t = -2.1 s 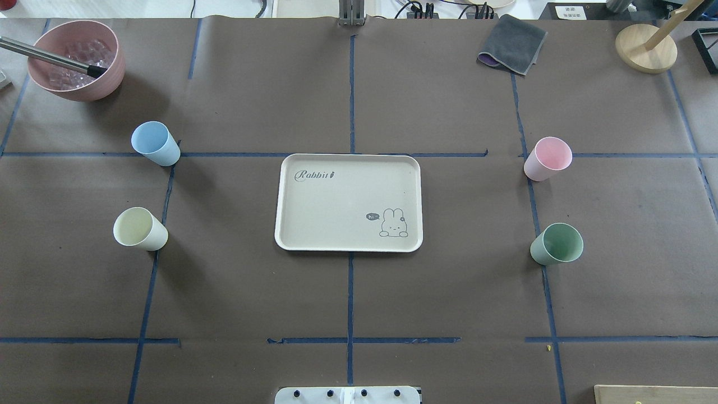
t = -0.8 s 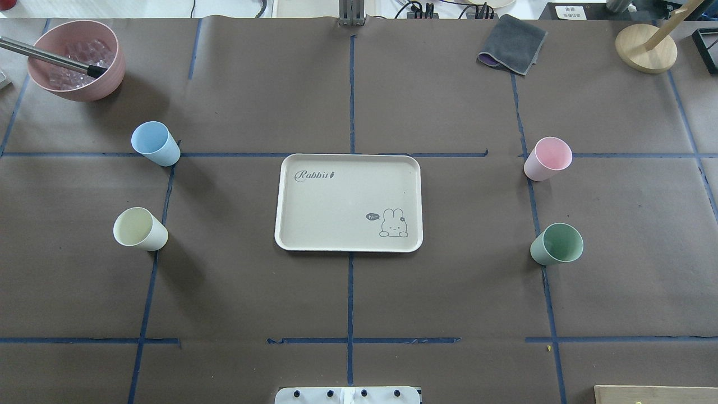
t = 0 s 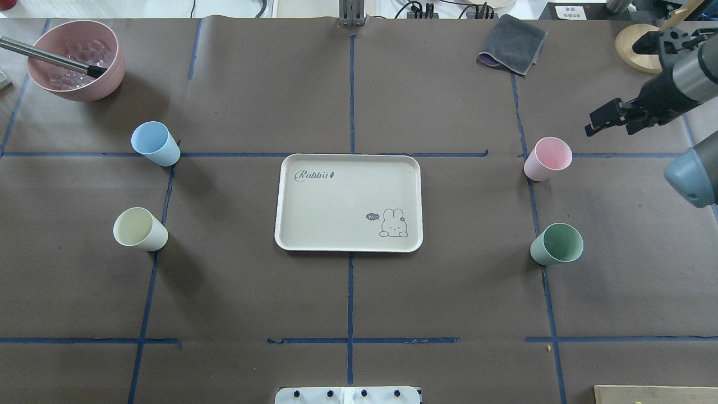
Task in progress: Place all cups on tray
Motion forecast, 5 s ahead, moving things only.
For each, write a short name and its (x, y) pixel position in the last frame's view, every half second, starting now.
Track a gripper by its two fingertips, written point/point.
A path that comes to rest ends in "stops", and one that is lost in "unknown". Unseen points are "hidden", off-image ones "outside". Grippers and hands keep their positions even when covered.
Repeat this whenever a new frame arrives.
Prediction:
pink cup: (547, 158) (547, 158) (547, 158) (538, 155) (471, 147) (412, 159) (395, 167) stops
robot's left gripper: outside outside outside outside outside outside outside outside outside (19, 183)/(68, 182) (63, 215)/(110, 210)
robot's right gripper: (591, 134)/(629, 132) (554, 146)/(592, 144) (547, 163)/(579, 159) (550, 158)/(552, 158) (486, 152)/(487, 152) (417, 167)/(418, 168) (407, 174)/(416, 178) (410, 153)/(447, 164) (488, 132)/(528, 137) (584, 133)/(621, 128) (615, 141)/(651, 133)

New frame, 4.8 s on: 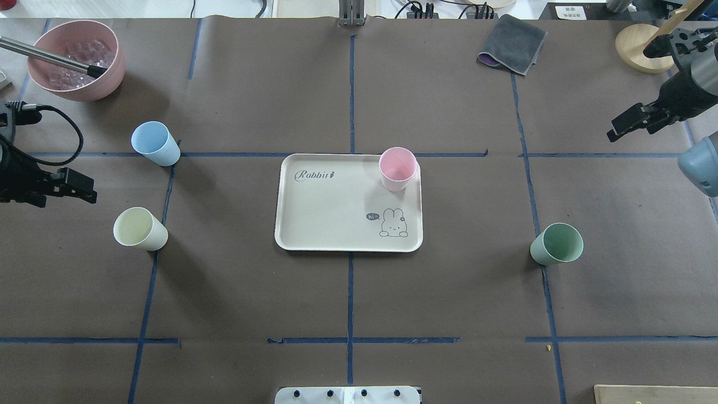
pale yellow cup: (140, 229) (140, 229) (141, 229) (150, 225) (192, 203) (241, 198) (292, 211) (296, 222) stops
robot's left gripper: (45, 202)/(93, 198) (81, 228)/(127, 222) (102, 239)/(145, 232) (125, 238)/(133, 237) (154, 222)/(156, 221) (237, 205)/(239, 204) (276, 222)/(278, 221) (281, 236)/(289, 232) (225, 226)/(269, 208) (125, 213)/(175, 207) (98, 208)/(149, 204)
robot's right gripper: (609, 138)/(646, 131) (616, 141)/(652, 133) (616, 142)/(652, 134) (616, 142)/(652, 134) (616, 141)/(652, 134) (616, 142)/(652, 134) (616, 142)/(652, 134) (617, 142)/(653, 135) (617, 141)/(654, 134) (601, 160)/(642, 158) (568, 200)/(613, 201)

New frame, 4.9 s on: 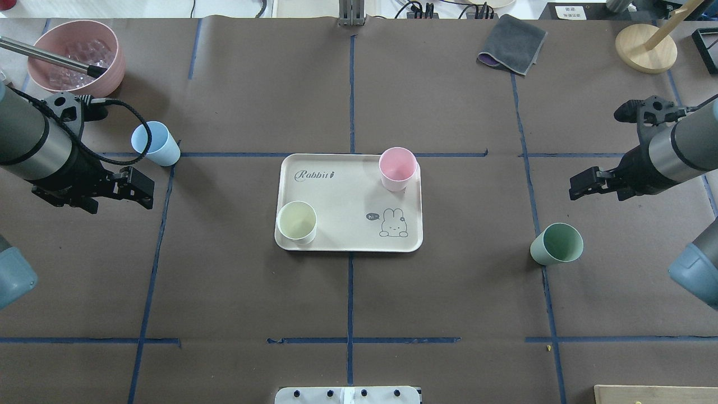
green cup: (556, 244) (556, 244) (556, 244) (558, 246) (536, 241) (501, 231) (466, 226) (431, 228) (403, 226) stops
robot's right gripper: (573, 194)/(617, 195) (568, 225)/(612, 224) (571, 249)/(613, 246) (564, 254)/(599, 251) (565, 254)/(569, 254) (526, 239)/(528, 239) (470, 228)/(472, 229) (423, 227)/(425, 227) (418, 233)/(421, 233) (406, 215)/(444, 222) (443, 176)/(487, 180)

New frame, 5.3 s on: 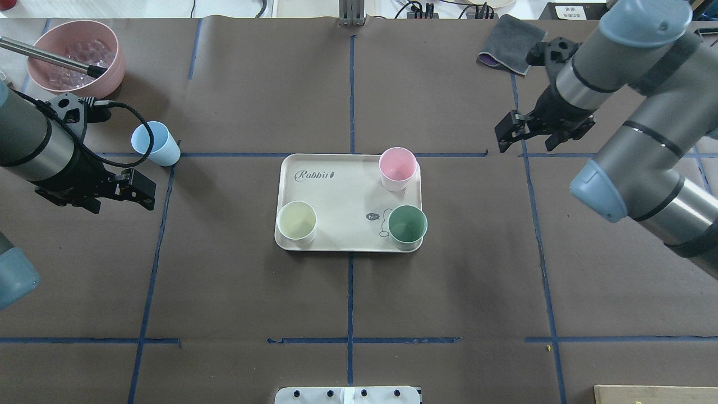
blue cup: (156, 144) (156, 144) (156, 144) (156, 144) (156, 144) (156, 144) (175, 140) (202, 135) (240, 134) (274, 151) (302, 167)
robot's left gripper: (99, 207)/(150, 204) (63, 170)/(111, 176) (54, 135)/(101, 141) (67, 127)/(112, 132) (94, 132)/(136, 129) (112, 147)/(150, 142) (136, 154)/(153, 152) (160, 139)/(162, 139) (225, 144)/(227, 144) (278, 167)/(279, 167) (290, 179)/(292, 178)
robot's right gripper: (503, 149)/(546, 147) (625, 138)/(665, 126) outside outside stops

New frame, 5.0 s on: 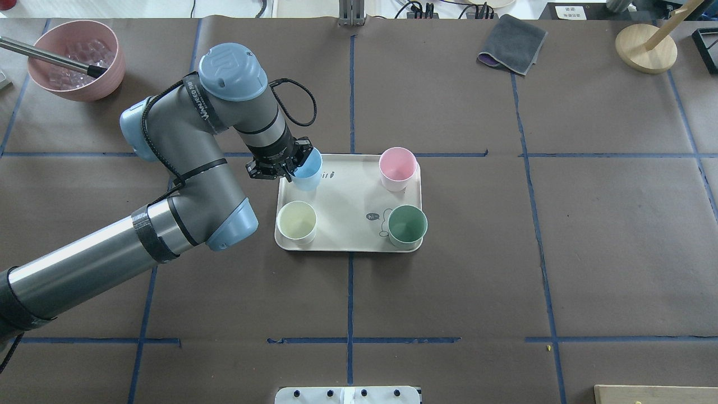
robot's left gripper: (290, 179)/(291, 178) (274, 175)/(291, 167) (176, 156)/(222, 147) (22, 131)/(71, 135) outside outside outside outside outside outside outside

